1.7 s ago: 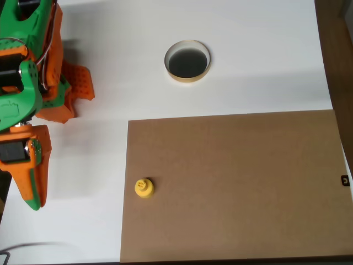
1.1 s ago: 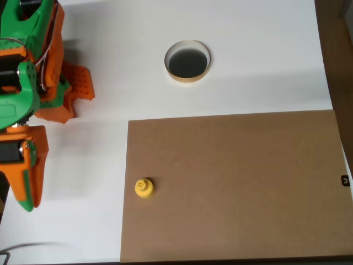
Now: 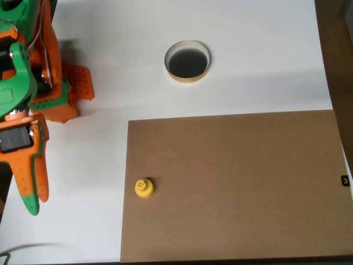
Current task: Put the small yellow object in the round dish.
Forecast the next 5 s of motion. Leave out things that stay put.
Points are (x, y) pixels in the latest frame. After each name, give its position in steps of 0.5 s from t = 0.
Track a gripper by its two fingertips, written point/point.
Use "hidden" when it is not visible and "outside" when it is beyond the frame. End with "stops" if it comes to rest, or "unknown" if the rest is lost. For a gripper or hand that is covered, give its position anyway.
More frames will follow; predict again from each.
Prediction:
small yellow object: (144, 188) (144, 188) (144, 188) (144, 188) (144, 188) (144, 188) (144, 188) (146, 181) (156, 143) (168, 98) (180, 54)
gripper: (45, 206)/(37, 216) (68, 203)/(67, 217) (92, 198)/(98, 215) (114, 187)/(128, 207) (131, 178)/(148, 197) (140, 180)/(156, 197) (143, 185)/(152, 196) (141, 180)/(148, 188) (156, 142)/(166, 145) (168, 93)/(178, 91) (176, 59)/(186, 55)

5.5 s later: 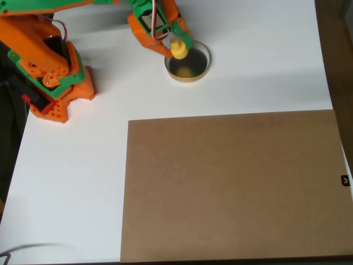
small yellow object: (179, 49) (178, 50) (183, 56) stops
gripper: (174, 56)/(183, 51) (174, 56)/(184, 51) (174, 62)/(190, 54) (174, 74)/(194, 63) (176, 120)/(197, 114) (155, 168)/(175, 170) (112, 220)/(124, 232) (67, 244)/(68, 262) (52, 240)/(46, 256) (54, 220)/(48, 231) (54, 204)/(48, 211)

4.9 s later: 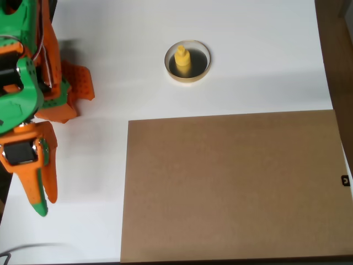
gripper: (54, 207)/(48, 215) (51, 202)/(50, 203) (47, 204)/(47, 204) (38, 210)/(38, 210) stops

